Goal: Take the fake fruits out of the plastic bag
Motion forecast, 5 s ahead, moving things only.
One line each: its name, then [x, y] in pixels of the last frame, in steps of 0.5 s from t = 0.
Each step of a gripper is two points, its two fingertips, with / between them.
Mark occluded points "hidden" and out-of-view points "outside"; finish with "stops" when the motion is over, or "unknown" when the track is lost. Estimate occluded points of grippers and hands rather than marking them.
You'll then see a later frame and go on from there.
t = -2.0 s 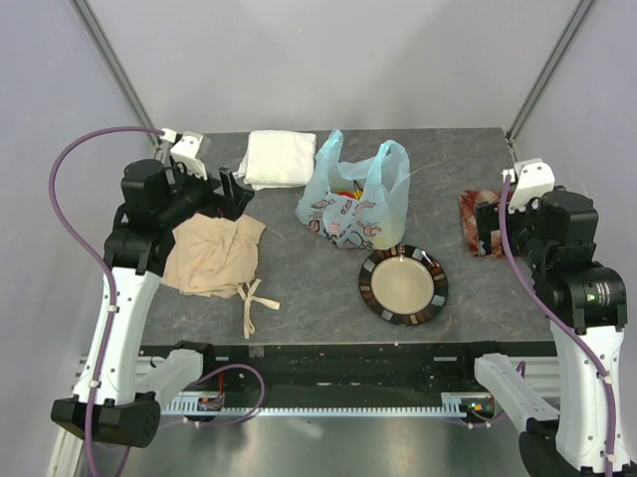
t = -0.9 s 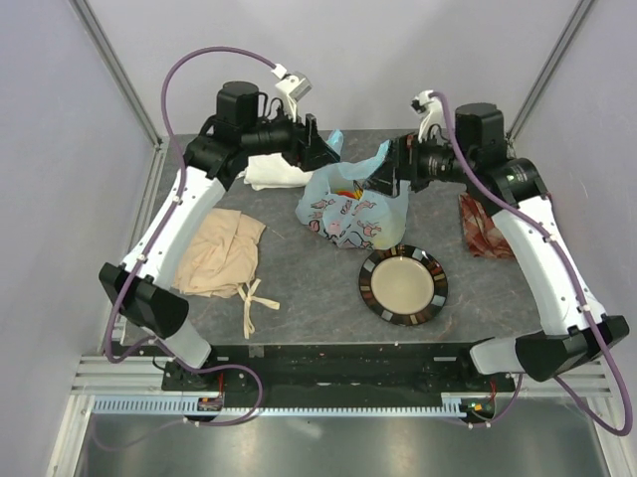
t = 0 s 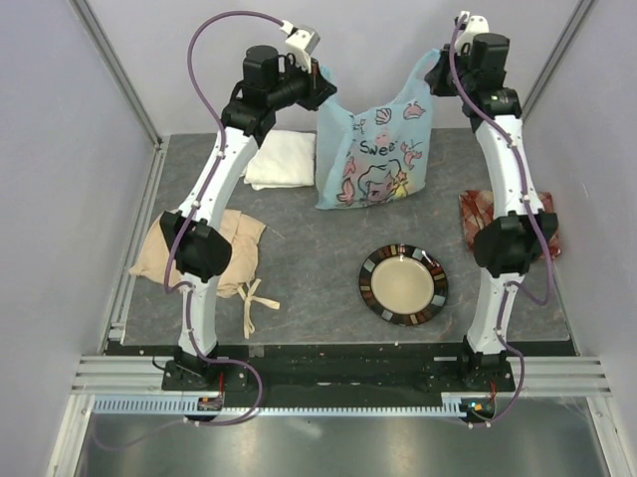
light blue plastic bag: [374, 145] [384, 174] [393, 182] [381, 189] [379, 189] [384, 187] [382, 191] [385, 183] [383, 179] stops
yellow pear: hidden hidden [421, 180] hidden [422, 186] hidden hidden hidden [412, 192] hidden hidden
red-orange mango: hidden [355, 159] hidden [367, 184] hidden hidden [356, 167] hidden [366, 179] hidden [360, 168]
green fruit: hidden hidden [371, 184] [364, 193] hidden hidden [370, 198] [368, 191] [372, 189] hidden [372, 180]
dark red fruit: hidden hidden [389, 180] hidden hidden hidden [381, 202] [382, 198] [390, 196] [391, 189] [391, 187]
robot's left gripper: [336, 88]/[336, 88] [341, 173]/[341, 173] [348, 207]/[348, 207] [337, 226]/[337, 226] [332, 236]/[332, 236] [342, 208]/[342, 208] [334, 216]/[334, 216] [338, 195]/[338, 195] stops
robot's right gripper: [426, 76]/[426, 76] [431, 192]/[454, 185] [440, 149]/[458, 136] [378, 195]/[380, 193] [388, 214]/[391, 212] [361, 197]/[363, 195] [389, 228]/[390, 227] [387, 202]/[404, 190] [372, 190]/[390, 177] [369, 170]/[376, 164] [386, 130]/[386, 130]

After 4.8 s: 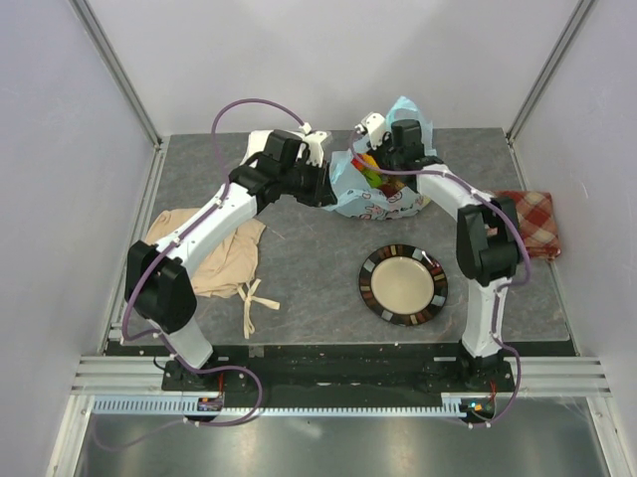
light blue plastic bag: [382, 171] [379, 180] [378, 182] [386, 175] [391, 171] [390, 174] [388, 177] [385, 180] [382, 184] stops
bunch of small tan fruits: hidden [390, 196] [379, 201] [379, 243] [386, 276] hidden hidden hidden [390, 277] stops
green fruit: [372, 178] [371, 182] [369, 181] [368, 178] [368, 178] [369, 179] [368, 181] [366, 185] [365, 190] [370, 193] [368, 188]
robot's left gripper: [333, 199]/[336, 200] [334, 195]/[337, 196] [338, 193]/[339, 194] [341, 182]/[341, 182] [339, 180]/[339, 180] [336, 187]/[336, 187] [334, 191]/[334, 191] [333, 189]/[333, 189] [330, 205]/[330, 205] [320, 222]/[321, 223] [334, 194]/[334, 194]
robot's right gripper: [379, 157]/[379, 157] [388, 132]/[388, 132] [379, 181]/[379, 181] [373, 199]/[373, 199] [361, 275]/[361, 275] [352, 277]/[352, 277] [346, 296]/[345, 273] [310, 225]/[316, 202] [369, 173]/[372, 170] [392, 208]/[407, 197] [362, 192]/[366, 186]

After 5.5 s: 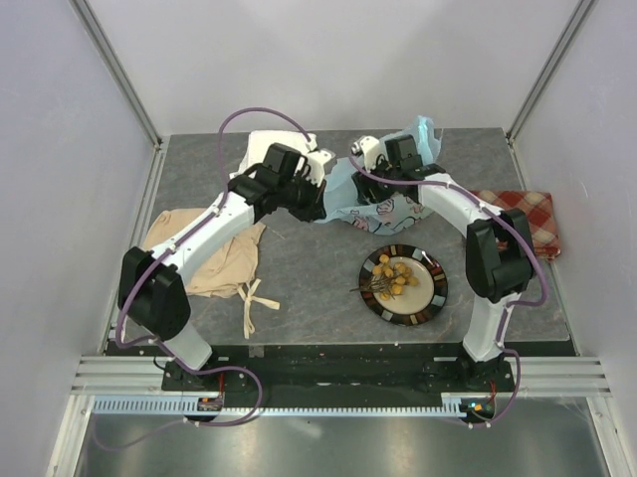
yellow pear: hidden hidden hidden [401, 197] [401, 197] hidden hidden [401, 187] [399, 182] [406, 223] [414, 283]
green fruit: hidden [359, 190] [360, 196] [362, 199] [363, 199] [366, 197] [370, 195] stops
robot's left gripper: [325, 215]/[325, 215] [314, 210]/[314, 210] [318, 224]/[318, 224] [318, 230]/[318, 230] [318, 225]/[320, 226] [322, 213]/[326, 216] [326, 213]/[329, 216] [328, 213]/[331, 215] [329, 210]/[332, 212] [329, 205]/[333, 207] [328, 202]/[332, 204]
robot's right gripper: [361, 199]/[374, 186] [370, 189]/[386, 175] [366, 210]/[380, 194] [373, 201]/[375, 199] [372, 181]/[383, 169] [375, 181]/[393, 166] [387, 196]/[406, 182] [391, 196]/[401, 188] [386, 164]/[397, 155] [396, 194]/[406, 181] [398, 286]/[400, 271]

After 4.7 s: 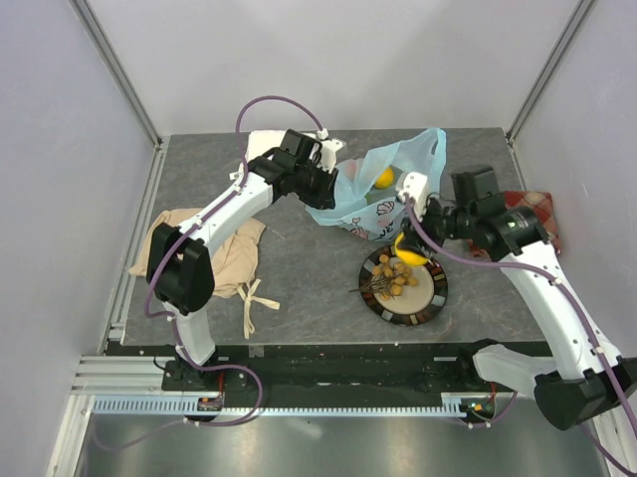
light blue plastic bag: [382, 188] [382, 188] [382, 188] [382, 188] [382, 188] [381, 190] [373, 194] [367, 194] [364, 186] [370, 188] [378, 183]
yellow pear: [411, 250] [416, 297] [412, 301] [409, 304] [411, 298] stops
yellow lemon: [383, 178] [383, 178] [383, 178] [383, 178] [383, 178] hidden hidden [380, 179] [375, 171] [380, 165] [381, 145]
red-orange mango: [350, 171] [350, 171] [350, 171] [350, 171] [350, 171] hidden hidden [359, 179] [357, 174] [355, 173] [384, 179]
green fruit: [371, 198] [371, 198] [371, 198] [371, 198] [371, 198] hidden hidden [356, 192] hidden [360, 188] [368, 190]
robot's left gripper: [331, 204]/[334, 206] [327, 202]/[331, 204] [326, 201]/[330, 203] [326, 201]/[330, 203] [326, 200]/[331, 204] [329, 205]/[330, 206] [317, 210]/[317, 210] [296, 197]/[296, 197] [306, 193]/[306, 193] stops
robot's right gripper: [398, 243]/[404, 229] [397, 298]/[398, 282] [391, 303]/[391, 288] [389, 310]/[389, 296] [364, 291]/[364, 264] [351, 189]/[355, 183] [388, 189]/[391, 186] [385, 190]/[402, 177] [370, 179]/[390, 168] [377, 183]/[393, 176] [378, 158]/[387, 154]

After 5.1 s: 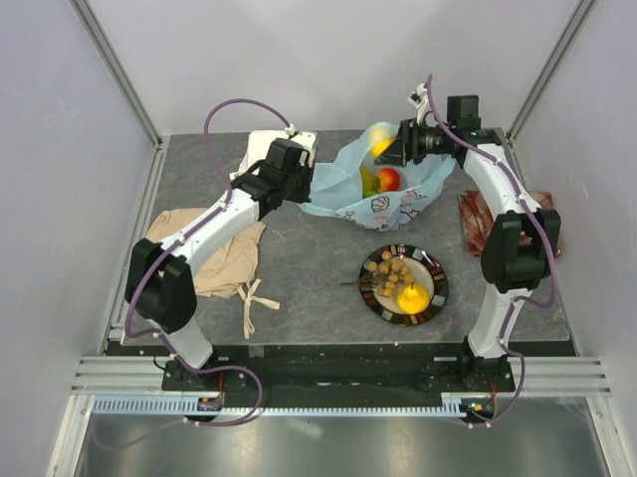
light blue plastic bag: [379, 182] [381, 189] [375, 191] [387, 205] [369, 159] [361, 159] [354, 182] stops
yellow lemon: [381, 142] [389, 187] [401, 184] [410, 191] [398, 131] [384, 164] [371, 213] [375, 211] [376, 211] [375, 211] [374, 205]
red-orange mango: [387, 180] hidden [385, 204] [399, 238] hidden [362, 154] hidden hidden hidden hidden hidden
green fruit: [369, 190] [364, 189] [359, 201] [396, 230] hidden [334, 139] hidden hidden hidden hidden hidden
dark red fruit: hidden hidden [371, 214] hidden hidden hidden [336, 188] hidden [339, 188] stops
robot's left gripper: [309, 190]/[309, 190] [310, 160]/[310, 160] [307, 151]/[307, 151] [318, 145]/[318, 145] [310, 80]/[310, 80] [316, 152]/[316, 152] [313, 179]/[313, 179] [316, 189]/[316, 189] [325, 178]/[325, 178] stops
robot's right gripper: [377, 161]/[385, 157] [390, 204]/[399, 198] [405, 204]/[412, 189] [405, 214]/[417, 201] [397, 139]/[411, 127] [372, 206]/[382, 192] [378, 234]/[387, 220] [379, 224]/[393, 206] [380, 217]/[391, 200] [371, 219]/[381, 202] [366, 215]/[376, 202]

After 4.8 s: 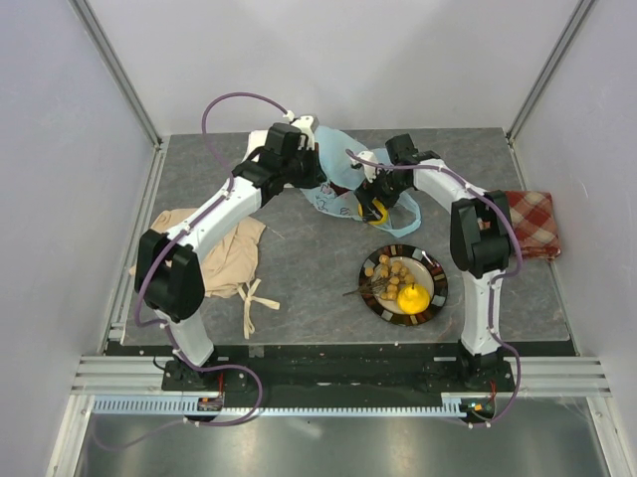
yellow lemon: [374, 211] [374, 194] [397, 220] [430, 265] [423, 263] [415, 259] stops
robot's left gripper: [326, 178]/[326, 178] [326, 176]/[326, 176] [325, 176]/[325, 176] [323, 175]/[323, 175] [322, 175]/[322, 175] [321, 179]/[321, 179] [330, 179]/[330, 179] [332, 163]/[332, 163] [330, 170]/[330, 170] stops
robot's right gripper: [365, 220]/[378, 202] [367, 202]/[378, 189] [393, 219]/[405, 203] [420, 270]/[433, 257] [415, 264]/[428, 252] [404, 261]/[417, 248] [398, 215]/[415, 195] [354, 195]/[367, 183] [337, 178]/[356, 165] [336, 188]/[353, 176] [340, 185]/[357, 174]

